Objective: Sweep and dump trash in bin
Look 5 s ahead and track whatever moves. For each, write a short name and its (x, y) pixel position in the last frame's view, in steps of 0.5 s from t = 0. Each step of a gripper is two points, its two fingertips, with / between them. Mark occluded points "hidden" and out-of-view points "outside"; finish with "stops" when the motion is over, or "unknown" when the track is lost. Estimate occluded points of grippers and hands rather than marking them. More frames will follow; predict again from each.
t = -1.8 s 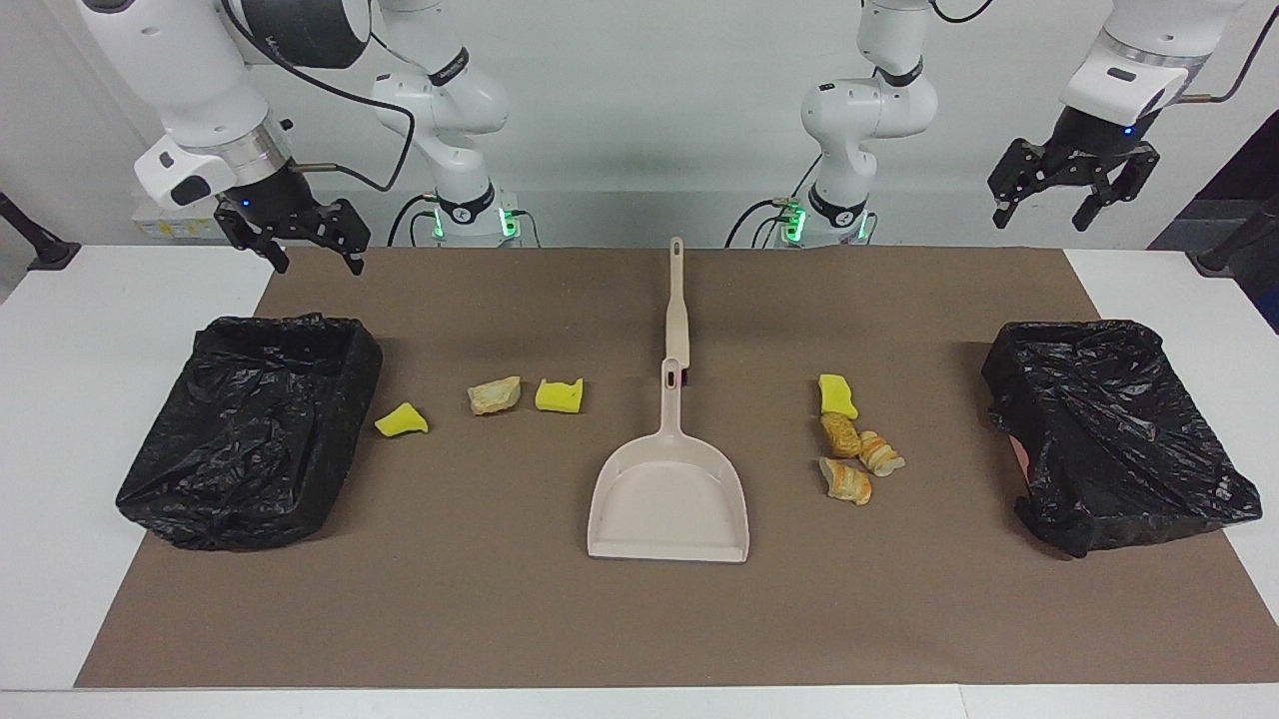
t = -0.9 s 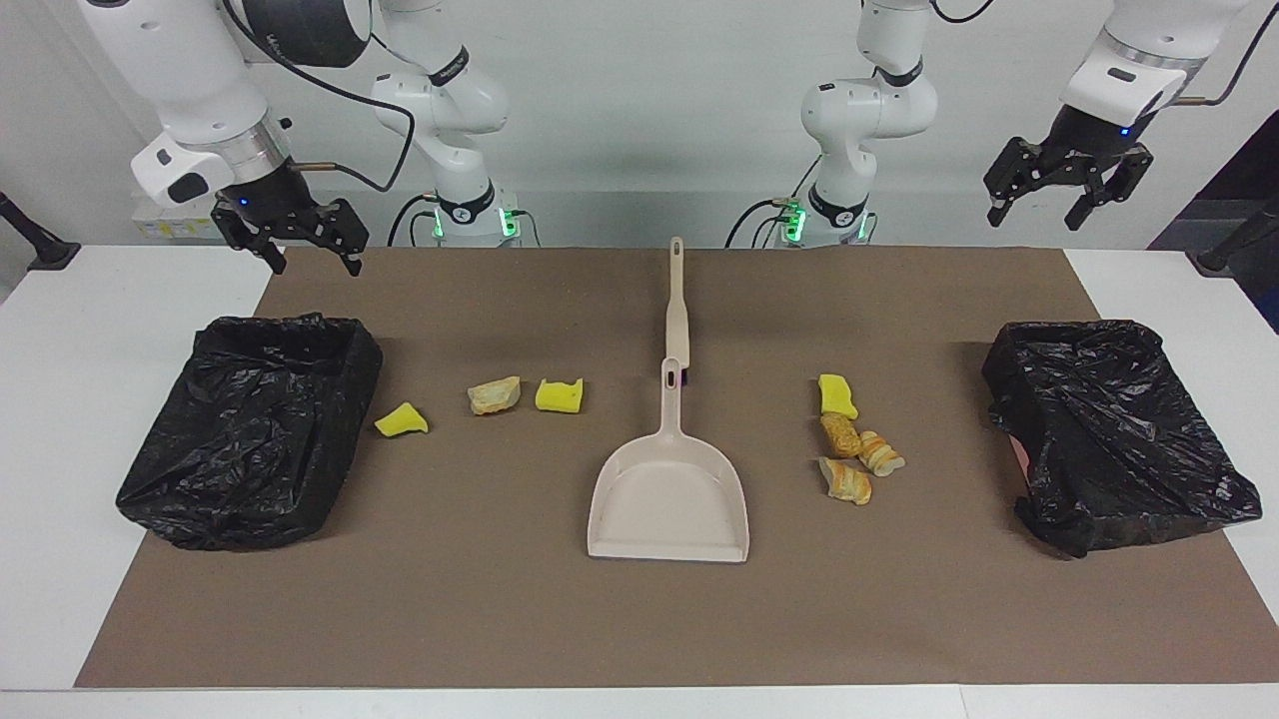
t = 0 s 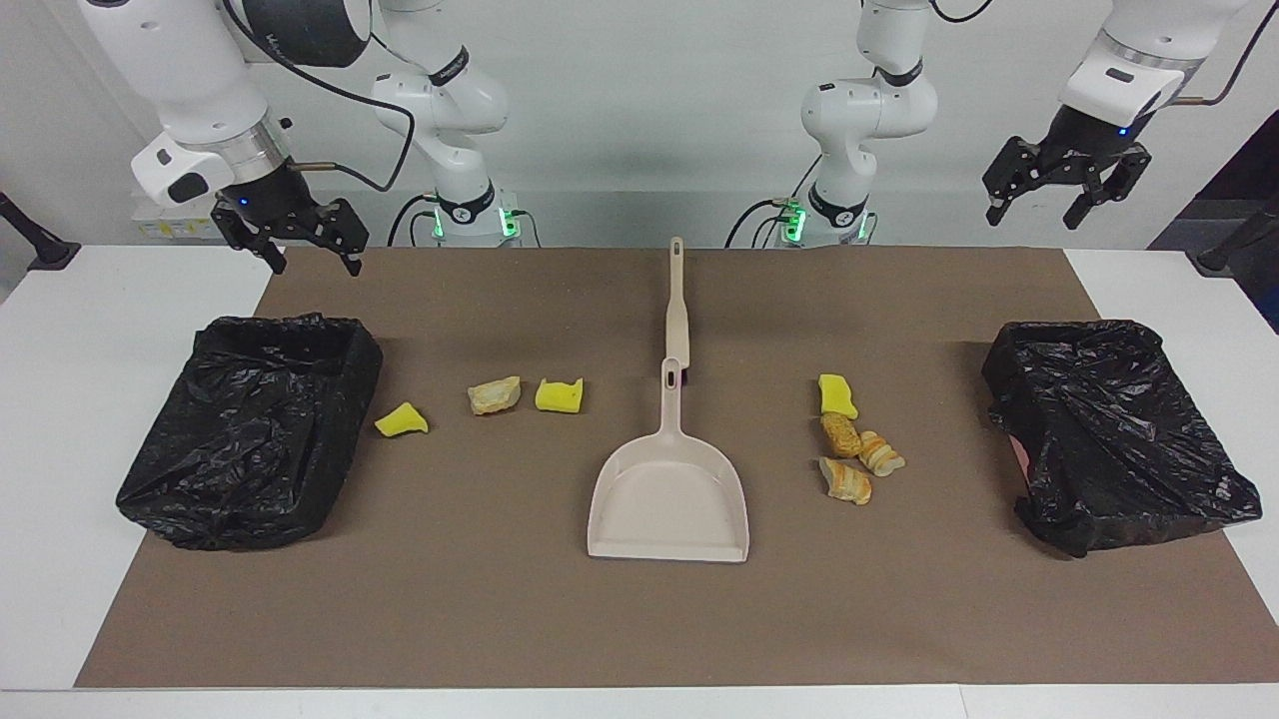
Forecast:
beige hand brush: (677, 316) (677, 316) (677, 316) (677, 316) (677, 316) (677, 316) (677, 316) (681, 315) (719, 314) (817, 325) (923, 370)
robot's left gripper: (996, 221)/(1068, 223) (932, 237)/(1000, 244) (762, 253)/(821, 261) (683, 248)/(734, 256) (648, 268)/(695, 273) (650, 274)/(689, 278) (652, 275)/(687, 278) (666, 278)/(679, 279) (704, 271)/(718, 272) (793, 266)/(808, 267) (902, 316)/(918, 315)
robot's right gripper: (284, 269)/(353, 271) (284, 269)/(353, 271) (285, 269)/(355, 271) (287, 266)/(356, 268) (349, 325)/(418, 321) (407, 359)/(476, 355) (439, 376)/(507, 370) (502, 395)/(566, 392) (567, 412)/(627, 412) (631, 406)/(688, 408) (645, 407)/(693, 408)

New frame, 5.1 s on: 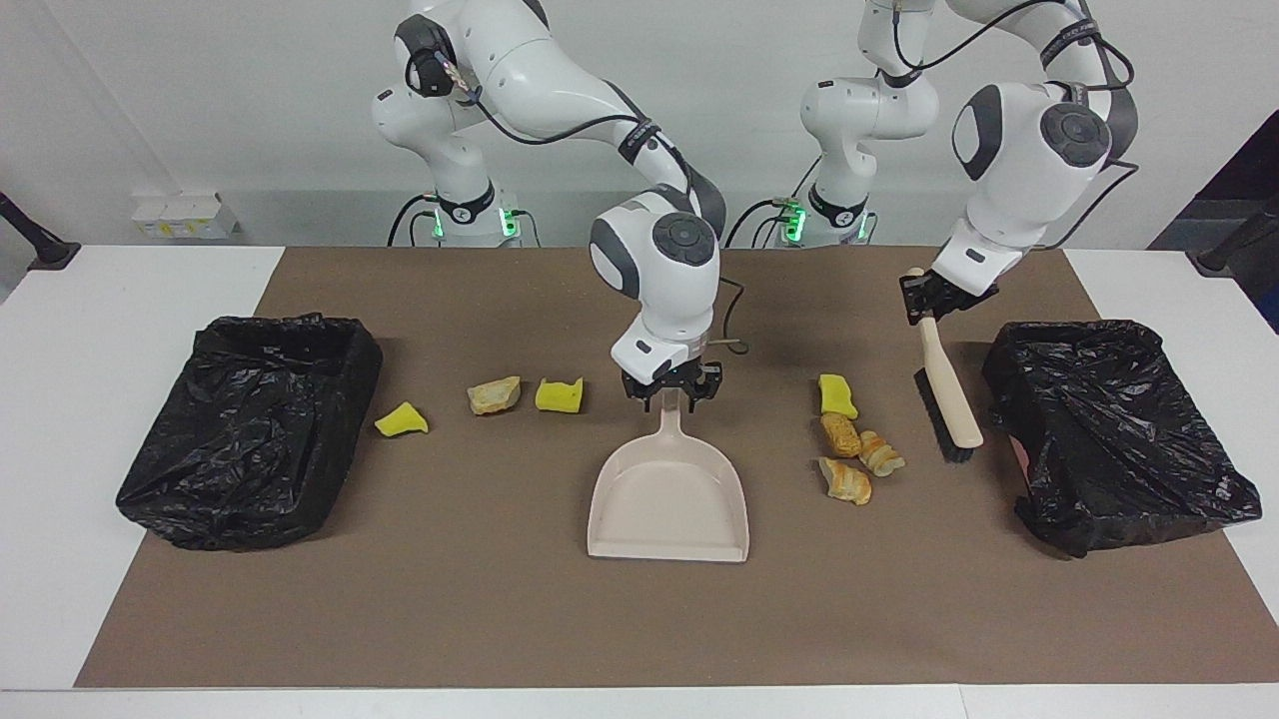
beige dustpan: (669, 485) (671, 484) (680, 482) (682, 477) (675, 461) (646, 440) (644, 434) (659, 437) stops
beige hand brush: (943, 379) (948, 407) (934, 425) (895, 422) (862, 407) (898, 384) (858, 378) (776, 381) (736, 380) (808, 398) (879, 444)
yellow sponge piece: (837, 395) (837, 395) (837, 395) (836, 392) (823, 383) (823, 383) (821, 383) (742, 379) (696, 383) stops
brown bread roll: (839, 433) (839, 433) (839, 433) (829, 429) (799, 417) (799, 417) (799, 417) (726, 411) (668, 412) (653, 413) (653, 413)
striped croissant piece: (879, 453) (879, 453) (879, 453) (863, 450) (831, 439) (833, 439) (833, 439) (755, 433) (680, 446) (659, 451) (659, 451)
robot's left gripper: (915, 322)/(930, 321) (942, 345)/(958, 345) (915, 366)/(931, 366) (885, 369)/(900, 370) (845, 352)/(860, 352) (872, 332)/(886, 330) (829, 332)/(842, 329) (755, 339)/(768, 339) (700, 330)/(713, 330) (771, 336)/(785, 336) (884, 391)/(901, 391)
robot's right gripper: (647, 408)/(689, 409) (649, 407)/(682, 408) (661, 400)/(679, 400) (638, 394)/(656, 389) (594, 400)/(607, 387) (556, 420)/(561, 403) (558, 429)/(559, 412) (572, 444)/(571, 428) stops

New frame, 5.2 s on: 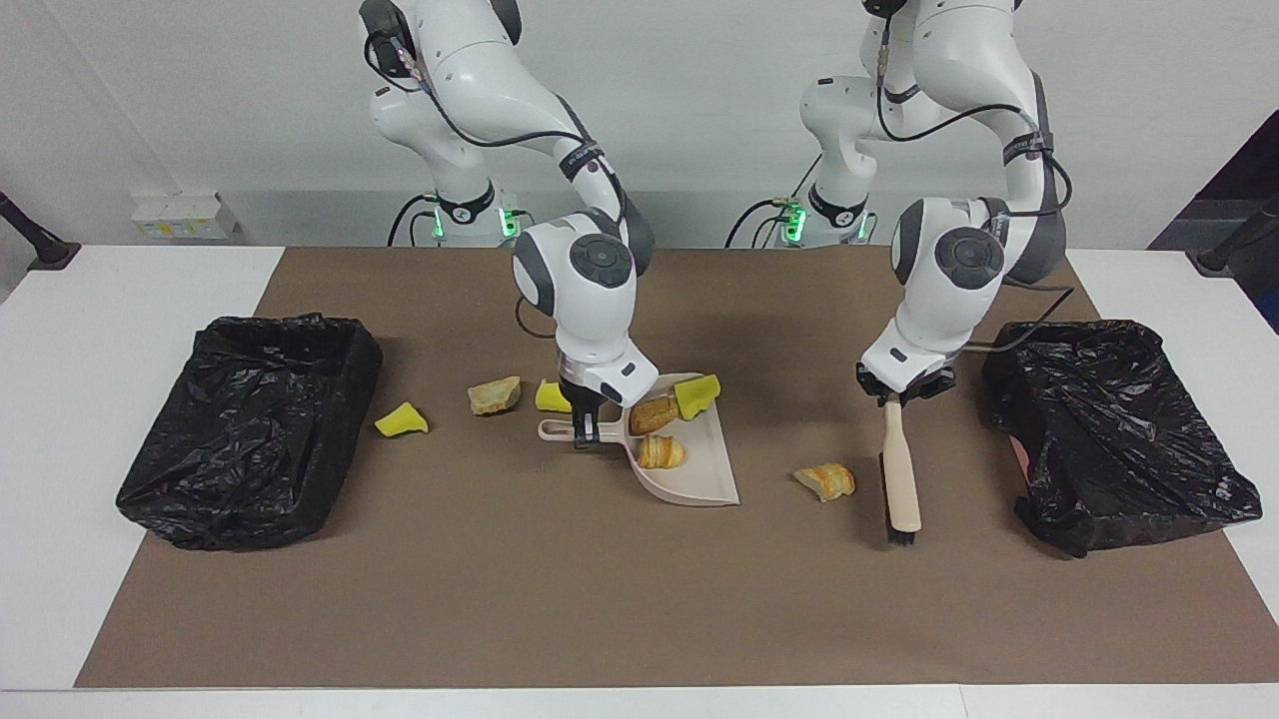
beige dustpan: (668, 437) (668, 437) (668, 437) (663, 440) (629, 441) (523, 431) (401, 418) (285, 404) (195, 407) (180, 407) (162, 409)
beige hand brush: (897, 463) (831, 438) (756, 399) (751, 375) (791, 343) (766, 318) (728, 305) (717, 316) stops
yellow sponge piece: (695, 393) (695, 393) (692, 391) (687, 392) (661, 393) (566, 381) (454, 366) (349, 354) (272, 368) (287, 381) (313, 395)
brown bread roll: (653, 413) (653, 413) (652, 413) (647, 415) (618, 414) (517, 400) (397, 384) (287, 368) (206, 370) (223, 376) (275, 395)
striped croissant piece: (659, 451) (659, 451) (657, 450) (651, 452) (618, 453) (511, 443) (385, 430) (266, 411) (174, 408) (186, 411) (237, 433)
striped croissant piece: (825, 481) (795, 475) (722, 444) (683, 430) (655, 431) (551, 421) (429, 410) (317, 396) (236, 406) (251, 424) (286, 444)
robot's left gripper: (882, 403)/(898, 404) (823, 382)/(837, 384) (744, 339)/(759, 342) (735, 327)/(750, 331) (781, 279)/(797, 279) (734, 255)/(749, 255) (713, 261)/(726, 261) (699, 275)/(712, 274) (699, 276)/(712, 276) (695, 282)/(720, 282) (738, 307)/(788, 305)
robot's right gripper: (580, 447)/(579, 431) (581, 447)/(579, 431) (581, 447)/(579, 431) (579, 447)/(578, 431) (544, 449)/(544, 432) (425, 424)/(430, 406) (281, 410)/(290, 392) (161, 383)/(174, 365) (68, 357)/(86, 341) (54, 343)/(73, 326) (36, 339)/(55, 322)

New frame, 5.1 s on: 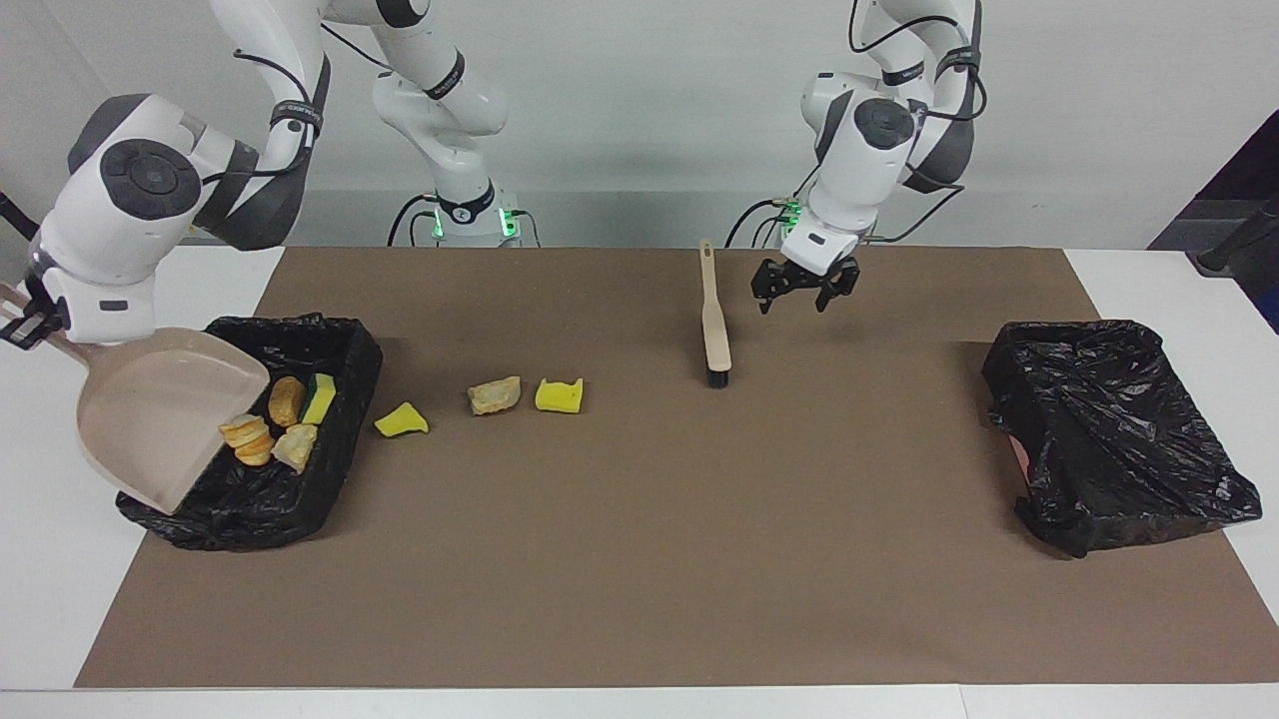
beige dustpan: (158, 409) (140, 404) (186, 404) (252, 402) (370, 401) (455, 422) (517, 435) (584, 453) (641, 503) (683, 535) (702, 545)
robot's left gripper: (763, 311)/(814, 309) (876, 322)/(931, 322) (947, 304)/(1008, 303) (987, 254)/(1053, 253) (998, 243)/(1066, 242) stops
robot's right gripper: (29, 337)/(48, 320) outside/(11, 311) (52, 353)/(69, 334) (112, 364)/(129, 346) (241, 372)/(254, 355) (372, 351)/(391, 337) (457, 343)/(479, 336) (541, 349)/(563, 344) (607, 407)/(628, 403) (664, 447)/(683, 445) (652, 464)/(687, 461)

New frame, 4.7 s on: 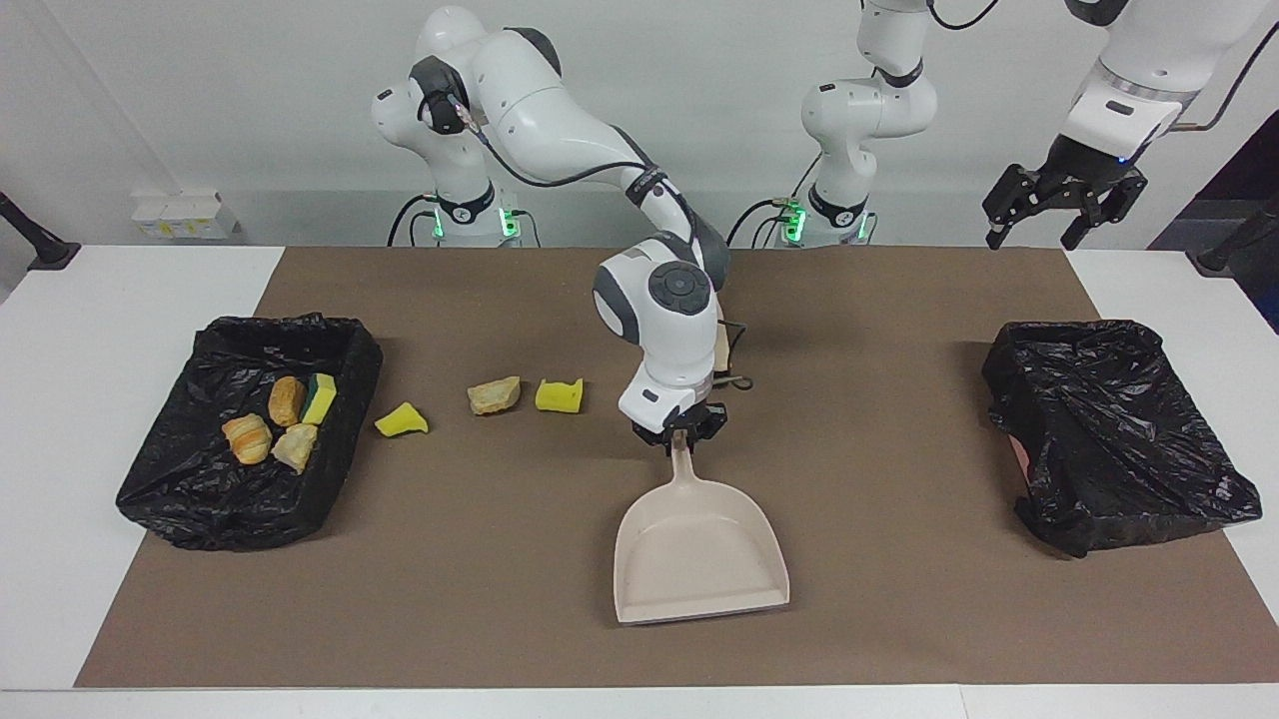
beige hand brush: (713, 320) (713, 320) (713, 320) (713, 320) (713, 320) (713, 320) (713, 320) (709, 317) (688, 304) (631, 290) (563, 320)
robot's left gripper: (996, 244)/(1066, 244) (996, 244)/(1066, 244) (996, 244)/(1065, 244) (996, 244)/(1065, 244) (996, 244)/(1065, 244) (988, 247)/(1058, 247) (849, 320)/(915, 319) (764, 387)/(824, 380) (710, 435)/(764, 421) (666, 453)/(717, 436) (657, 454)/(700, 439)
robot's right gripper: (669, 453)/(687, 451) (633, 463)/(689, 459) (626, 429)/(686, 425) (650, 360)/(705, 354) (661, 301)/(710, 296) (677, 288)/(725, 286) (683, 277)/(725, 275) (696, 279)/(710, 278) (678, 260)/(691, 260) (626, 233)/(641, 234) (569, 263)/(585, 264)

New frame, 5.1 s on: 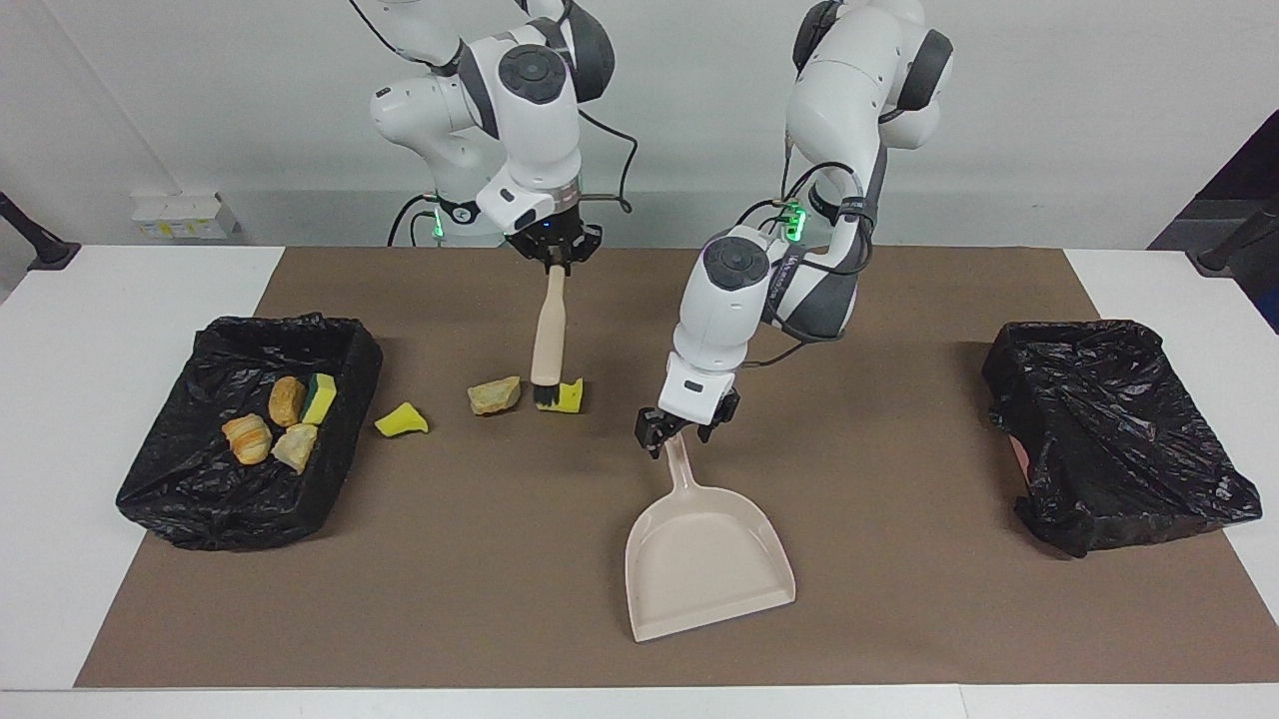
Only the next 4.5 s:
beige dustpan: (705, 549) (712, 552) (727, 554) (749, 506) (735, 383) (725, 353) (716, 343) (703, 349) (693, 355) (693, 355)
beige hand brush: (550, 328) (446, 355) (376, 374) (376, 383) (424, 381) (474, 374) (466, 375) (460, 383) (506, 378) (566, 372)
yellow sponge piece: (402, 419) (402, 419) (402, 419) (403, 419) (436, 413) (487, 413) (502, 415) (505, 415) (529, 412) (585, 408)
pale bread chunk: (494, 395) (494, 395) (494, 395) (494, 395) (494, 395) (522, 386) (532, 383) (534, 383) (548, 379) (588, 375)
yellow sponge piece: (560, 395) (560, 395) (560, 395) (560, 395) (560, 395) (573, 394) (578, 393) (579, 393) (589, 394) (624, 397)
robot's left gripper: (655, 454)/(700, 439) (650, 452)/(691, 440) (693, 456)/(713, 454) (760, 403)/(782, 406) (794, 302)/(810, 314) (788, 280)/(800, 293) (776, 284)/(786, 298) (768, 289)/(779, 302) (759, 297)/(770, 309) (759, 298)/(770, 310)
robot's right gripper: (551, 271)/(566, 272) (436, 299)/(452, 302) (385, 313)/(401, 317) (384, 326)/(400, 329) (426, 326)/(441, 328) (480, 319)/(495, 318) (451, 320)/(467, 320) (456, 330)/(470, 330) (498, 326)/(512, 324) (549, 324)/(563, 322)

